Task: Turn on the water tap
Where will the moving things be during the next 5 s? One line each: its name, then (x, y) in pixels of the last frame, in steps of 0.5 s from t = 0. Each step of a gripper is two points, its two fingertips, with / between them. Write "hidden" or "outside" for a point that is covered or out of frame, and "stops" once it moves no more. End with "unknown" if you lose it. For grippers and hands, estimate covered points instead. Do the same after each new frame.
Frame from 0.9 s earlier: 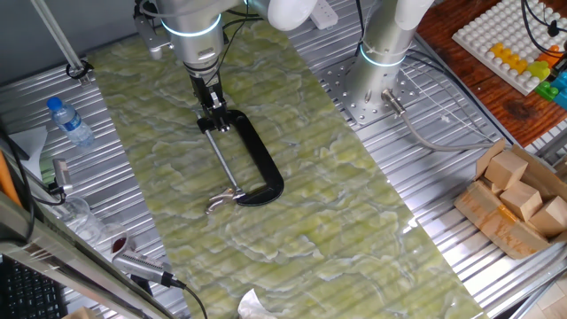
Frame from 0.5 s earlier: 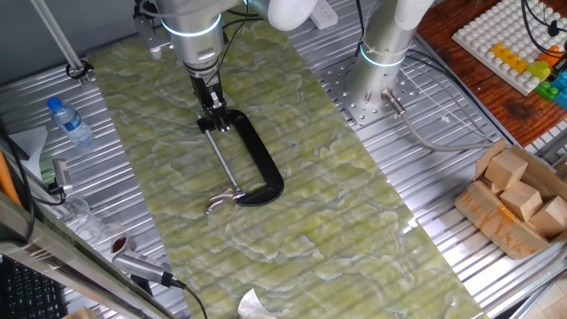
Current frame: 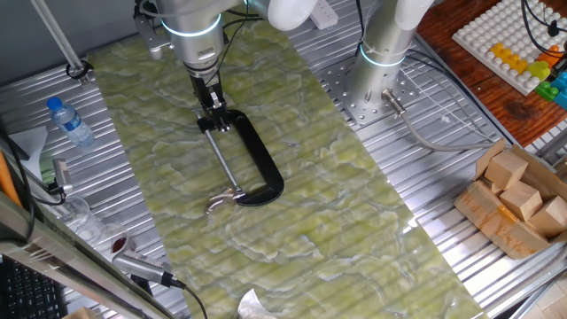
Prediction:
gripper: (226, 130)/(209, 101) (225, 127)/(211, 108) (221, 121)/(217, 115) (219, 118)/(219, 118) (219, 118)/(219, 118) (218, 119)/(218, 119) (219, 118)/(219, 118) (219, 118)/(219, 118) (214, 136)/(214, 136) (211, 172)/(211, 172) (212, 191)/(212, 191)

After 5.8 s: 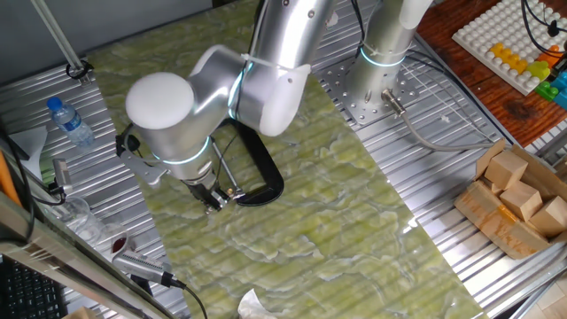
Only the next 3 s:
gripper: (219, 204)/(219, 204) (227, 210)/(227, 210) (234, 212)/(234, 212) (235, 211)/(235, 211) (235, 211)/(235, 211) (221, 189)/(221, 189) (222, 156)/(222, 156)

